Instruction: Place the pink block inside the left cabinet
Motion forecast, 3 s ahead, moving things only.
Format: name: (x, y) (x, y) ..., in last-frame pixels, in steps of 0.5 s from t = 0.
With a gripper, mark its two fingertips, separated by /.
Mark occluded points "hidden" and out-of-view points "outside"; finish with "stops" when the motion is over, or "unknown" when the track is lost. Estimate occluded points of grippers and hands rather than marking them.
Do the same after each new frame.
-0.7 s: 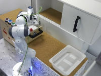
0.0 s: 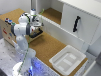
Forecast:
pink block: (31, 30) (32, 30) (33, 27) (34, 24) (39, 19) (44, 16) (49, 16)
gripper: (36, 27)/(31, 28) (34, 28)/(30, 28) (33, 27)/(31, 27) (35, 22)/(34, 22) (40, 18)/(39, 17) (45, 14)/(43, 13) (51, 14)/(49, 13)

